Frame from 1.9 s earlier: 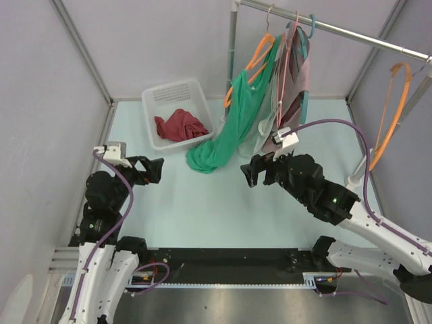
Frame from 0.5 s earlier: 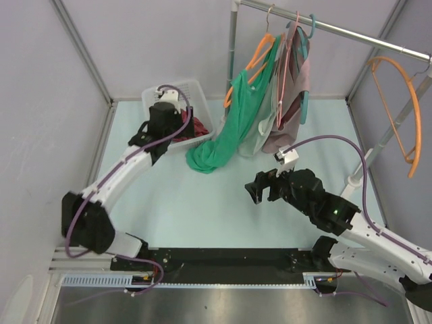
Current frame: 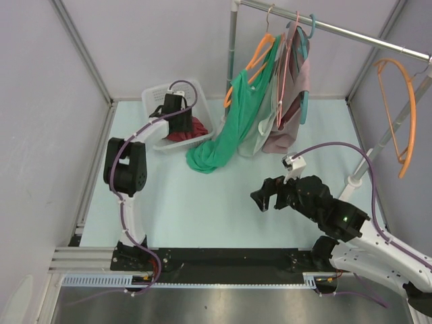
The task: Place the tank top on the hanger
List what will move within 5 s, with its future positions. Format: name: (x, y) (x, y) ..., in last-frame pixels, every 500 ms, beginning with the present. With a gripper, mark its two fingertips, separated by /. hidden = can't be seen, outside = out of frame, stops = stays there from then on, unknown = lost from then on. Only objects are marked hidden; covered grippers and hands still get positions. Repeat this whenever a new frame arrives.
dark red tank top: (183, 127) (186, 118) (173, 96) (175, 114) (202, 166) (207, 194) (206, 198) stops
orange hanger with metal hook: (400, 113) (396, 113) (398, 113) (396, 113) (389, 113) (386, 113) (384, 112) stops
robot's left gripper: (178, 128)/(191, 128) (184, 110)/(184, 110) (166, 81)/(166, 81) (156, 94)/(156, 94) (191, 140)/(192, 140) (146, 159)/(172, 165) (155, 145)/(179, 149) (153, 145)/(177, 150) (154, 145)/(178, 150) stops
robot's right gripper: (252, 194)/(272, 186) (257, 198)/(278, 191) (258, 201)/(278, 194) (257, 202)/(278, 195) (257, 201)/(278, 194) (256, 203)/(277, 196) (244, 220)/(263, 208) (223, 212)/(243, 196) (231, 171)/(256, 155) (306, 106)/(344, 107) (350, 95)/(393, 105)

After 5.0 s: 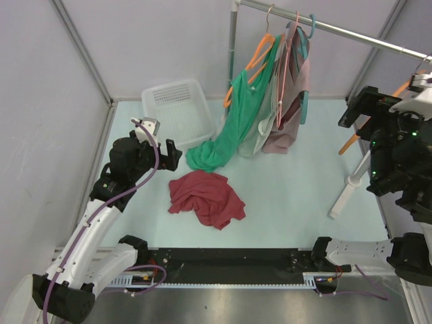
orange hanger with metal hook: (383, 111) (384, 112) (384, 113) (385, 114) (387, 114) (388, 111) (386, 99) (361, 131) (338, 160) (317, 181) (306, 185)
robot's left gripper: (158, 146)/(181, 152) (158, 146)/(181, 152) (158, 149)/(181, 155) (156, 148)/(180, 154) (154, 147)/(178, 154) (153, 147)/(177, 153) (152, 147)/(176, 153) (150, 148)/(175, 154) (155, 151)/(178, 157) (191, 178)/(212, 188) (208, 202)/(228, 211)
robot's right gripper: (353, 95)/(395, 106) (336, 86)/(373, 93) (381, 104)/(419, 122) (382, 109)/(417, 125) (372, 116)/(404, 130) (386, 119)/(387, 120) (384, 106)/(386, 107) (358, 147)/(360, 147) (338, 175)/(340, 175) (320, 188)/(321, 189) (312, 192)/(313, 193)

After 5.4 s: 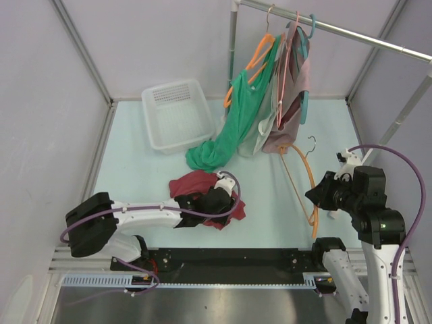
dark red tank top: (206, 198) (210, 196) (227, 186) (224, 195) (224, 195) (224, 195) (224, 195) (223, 194) (221, 194) (219, 194) (215, 194)
orange hanger with metal hook: (303, 187) (300, 187) (298, 187) (290, 189) (280, 194) (278, 193) (278, 194) (269, 197) (260, 201) (246, 202) (228, 200)
robot's left gripper: (219, 209)/(229, 214) (237, 198)/(237, 198) (186, 152)/(197, 155) (168, 175)/(191, 178) (204, 176)/(221, 183) (212, 179)/(225, 185) (216, 179)/(216, 179) (202, 173)/(202, 173) (200, 173)/(200, 173) (207, 174)/(207, 174) (201, 171)/(201, 171)
robot's right gripper: (308, 193)/(310, 194) (304, 194)/(306, 194) (302, 193)/(304, 193) (294, 196)/(296, 196) (286, 201)/(287, 200) (286, 200)/(288, 200) (288, 202)/(289, 201) (283, 208)/(284, 208) (278, 215)/(280, 214) (266, 209)/(267, 209) (238, 215)/(239, 214)

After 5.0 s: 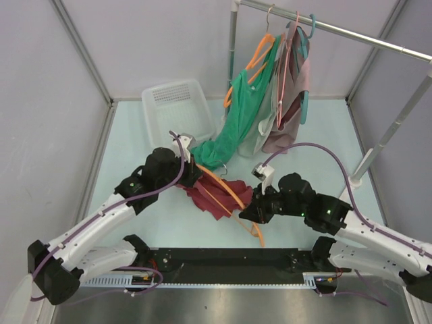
dark red tank top: (215, 194) (213, 192) (211, 192) (210, 192) (209, 190) (209, 192) (209, 197) (205, 203) (201, 209) stops
orange hanger with metal hook: (228, 200) (225, 202) (222, 200) (222, 197) (223, 193) (223, 194) (221, 205) (217, 213) (214, 215) (208, 206) (197, 193)
robot's left gripper: (203, 172)/(203, 172) (183, 166)/(183, 166) (185, 165)/(185, 165) (185, 169)/(186, 169) (174, 163)/(195, 178) (176, 166)/(192, 190) (205, 173)/(211, 198) (212, 197)/(212, 203) (211, 203)/(211, 204) (208, 195)/(208, 196) (188, 172)/(188, 173)
robot's right gripper: (240, 215)/(241, 214) (239, 218)/(240, 217) (237, 217)/(238, 216) (239, 211)/(240, 210) (239, 211)/(240, 210) (247, 208)/(248, 207) (248, 216)/(248, 215) (248, 218)/(248, 217) (249, 216)/(249, 214) (259, 193)/(267, 180) (260, 195)/(272, 189)

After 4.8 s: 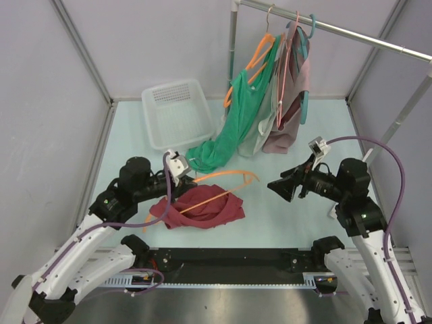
dark red tank top: (200, 207) (198, 207) (198, 207) (198, 207) (202, 205) (208, 202) (211, 202) (208, 205) (207, 206) (209, 205) (213, 204)
orange hanger with metal hook: (200, 196) (194, 188) (191, 185) (191, 185) (195, 184) (201, 184) (202, 185) (206, 192) (207, 194) (209, 196) (212, 197)
robot's left gripper: (196, 182)/(196, 183) (186, 170)/(187, 171) (187, 171)/(187, 172) (186, 172)/(187, 172) (185, 171)/(186, 172) (190, 174)/(191, 174) (192, 174)/(193, 175) (199, 180)/(200, 181) (200, 181)/(201, 182) (201, 183)/(201, 184) (203, 185)/(203, 186)
robot's right gripper: (268, 184)/(280, 174) (241, 209)/(252, 202) (234, 200)/(245, 197) (229, 199)/(235, 197) (246, 188)/(246, 188) (262, 185)/(262, 185) (269, 176)/(269, 176) (260, 204)/(262, 204) (257, 202)/(257, 202) (265, 197)/(265, 197) (278, 185)/(278, 185)

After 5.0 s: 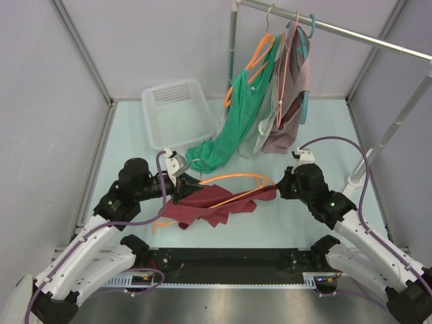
dark red tank top: (213, 204) (217, 202) (216, 201) (209, 202) (204, 201) (202, 200) (205, 208) (208, 214) (207, 216) (207, 219) (208, 221)
orange hanger with metal hook: (212, 197) (213, 197) (213, 198) (213, 197) (209, 196) (205, 194) (209, 206) (215, 218) (217, 222) (216, 225) (219, 228)
robot's left gripper: (203, 185)/(204, 186) (204, 186)/(205, 186) (205, 186)/(206, 186) (205, 186)/(205, 187) (203, 184)/(203, 185) (199, 181)/(199, 182) (205, 194)/(206, 195) (210, 208)/(209, 208) (209, 209)/(209, 210) (209, 213)/(209, 214) (206, 188)/(209, 214)
robot's right gripper: (279, 185)/(279, 185) (286, 179)/(286, 179) (282, 177)/(282, 177) (237, 182)/(237, 182) (226, 182)/(226, 182) (231, 195)/(238, 192) (247, 211)/(260, 193) (245, 207)/(255, 188) (236, 224)/(240, 206) (230, 221)/(230, 220) (235, 224)/(236, 222)

